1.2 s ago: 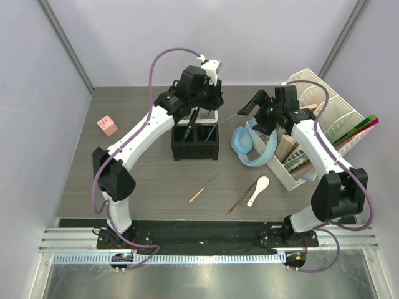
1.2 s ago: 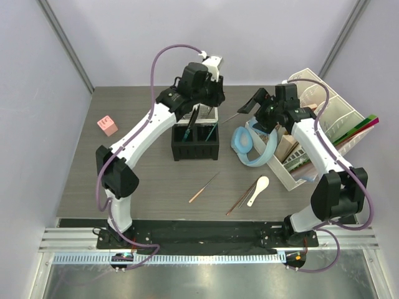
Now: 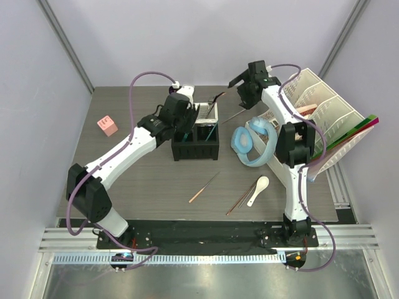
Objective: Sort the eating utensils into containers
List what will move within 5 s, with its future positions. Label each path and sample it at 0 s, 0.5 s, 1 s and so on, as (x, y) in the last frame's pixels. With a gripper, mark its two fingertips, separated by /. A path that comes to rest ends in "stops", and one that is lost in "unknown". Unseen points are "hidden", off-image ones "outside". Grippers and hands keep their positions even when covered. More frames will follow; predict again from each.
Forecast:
robot's left gripper: (187, 122)/(192, 123) (181, 128)/(186, 128) (180, 128)/(185, 129) (179, 129)/(184, 129) (178, 127)/(183, 128) (175, 126)/(180, 126) (170, 128)/(175, 128) (166, 129)/(171, 129) (167, 128)/(173, 128) (169, 129)/(174, 129) (172, 131)/(177, 131)
robot's right gripper: (229, 88)/(240, 104) (228, 100)/(237, 116) (227, 107)/(233, 120) (230, 109)/(235, 121) (234, 108)/(238, 123) (235, 108)/(237, 123) (234, 113)/(235, 123) (236, 116)/(236, 119) (236, 112)/(237, 118) (235, 108)/(235, 117) (233, 106)/(233, 114)

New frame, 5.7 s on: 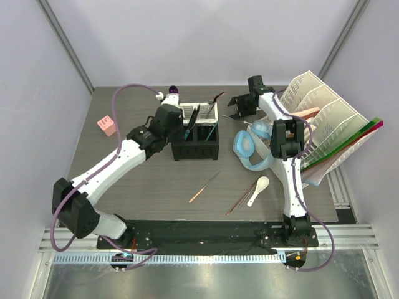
thin silver chopstick: (236, 119) (236, 119) (236, 119) (236, 119) (236, 118) (237, 118) (238, 119) (236, 120) (235, 121) (236, 113) (239, 98)
robot's left gripper: (178, 132)/(183, 132) (182, 134)/(186, 134) (184, 140)/(188, 140) (189, 143)/(193, 144) (192, 143)/(195, 143) stops
robot's right gripper: (228, 107)/(230, 116) (225, 104)/(231, 112) (227, 108)/(236, 111) (224, 121)/(238, 118) (230, 117)/(242, 115) (233, 116)/(239, 115) (235, 115)/(235, 115) (233, 118)/(233, 118) (234, 119)/(234, 119) (234, 106)/(234, 106) (238, 89)/(238, 89)

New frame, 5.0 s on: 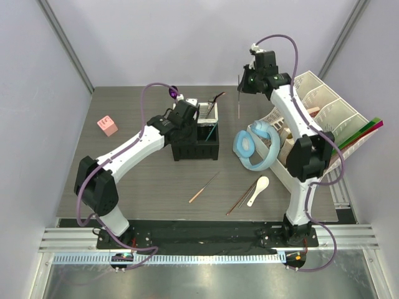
thin silver chopstick: (239, 97) (214, 115) (204, 116) (207, 116) (212, 121) (213, 123) (210, 121) (208, 120) (208, 122) (210, 125) (211, 125)
robot's left gripper: (192, 140)/(195, 140) (184, 143)/(187, 143) (176, 143)/(180, 142) (178, 144)/(182, 144) (179, 145)/(183, 145) (179, 146)/(183, 146) (179, 148)/(183, 148) (180, 150)/(184, 150) stops
robot's right gripper: (238, 89)/(238, 89) (205, 104)/(205, 104) (202, 106)/(203, 106) (209, 108)/(209, 108) (213, 119)/(213, 119) (215, 120)/(215, 120) (211, 118)/(211, 118) (208, 108)/(208, 108) (207, 120)/(208, 120) (209, 126)/(216, 126) (213, 129)/(222, 129)

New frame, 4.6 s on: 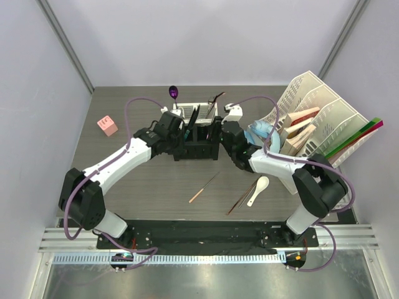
robot's right gripper: (209, 126)/(217, 126) (212, 128)/(221, 128) (203, 114)/(217, 114) (205, 113)/(219, 113) (219, 99)/(236, 101) (226, 105)/(241, 108) (217, 102)/(232, 105) (212, 106)/(225, 108) (213, 110)/(214, 110) stops

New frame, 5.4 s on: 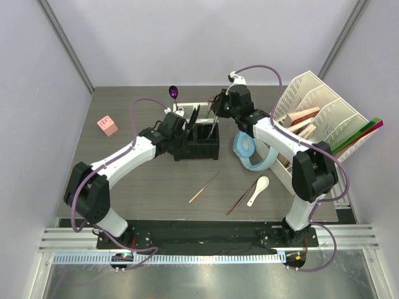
thin silver chopstick: (214, 124) (209, 121) (206, 119) (206, 120) (206, 123) (206, 125) (207, 125) (208, 126) (209, 126) stops
robot's left gripper: (184, 151)/(187, 151) (184, 151)/(187, 151) (184, 151)/(188, 150) (196, 134)/(196, 134) (203, 141)/(203, 141) (204, 142)/(204, 142) (198, 139)/(198, 139) (186, 129)/(186, 129) (183, 132)/(183, 132) (183, 134)/(183, 133) (183, 135)/(184, 135)
robot's right gripper: (213, 106)/(214, 106) (202, 104)/(203, 104) (200, 104)/(200, 104) (201, 105)/(201, 105) (202, 109)/(202, 109) (202, 102)/(202, 102) (206, 103)/(207, 103) (208, 105)/(208, 105) (209, 95)/(209, 95) (211, 102)/(211, 102) (213, 109)/(213, 109)

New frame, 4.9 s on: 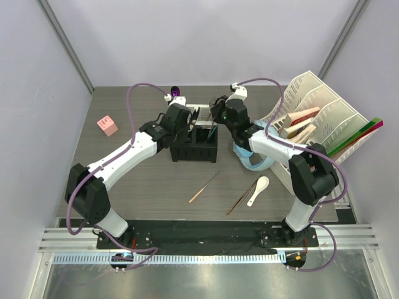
robot's left gripper: (183, 135)/(184, 135) (183, 135)/(184, 135) (183, 135)/(183, 135) (183, 135)/(183, 135) (183, 136)/(183, 136) (180, 138)/(180, 138) (185, 167)/(189, 168) (193, 189)/(196, 191) (202, 194)/(205, 196) (200, 188)/(204, 190) (202, 192)/(202, 192)
robot's right gripper: (213, 109)/(213, 109) (215, 109)/(216, 109) (214, 107)/(214, 107) (209, 110)/(215, 112) (210, 107)/(220, 110) (223, 98)/(235, 102) (239, 127)/(253, 130) (241, 147)/(254, 150) (244, 151)/(258, 154) (250, 149)/(263, 153) (257, 152)/(270, 156)

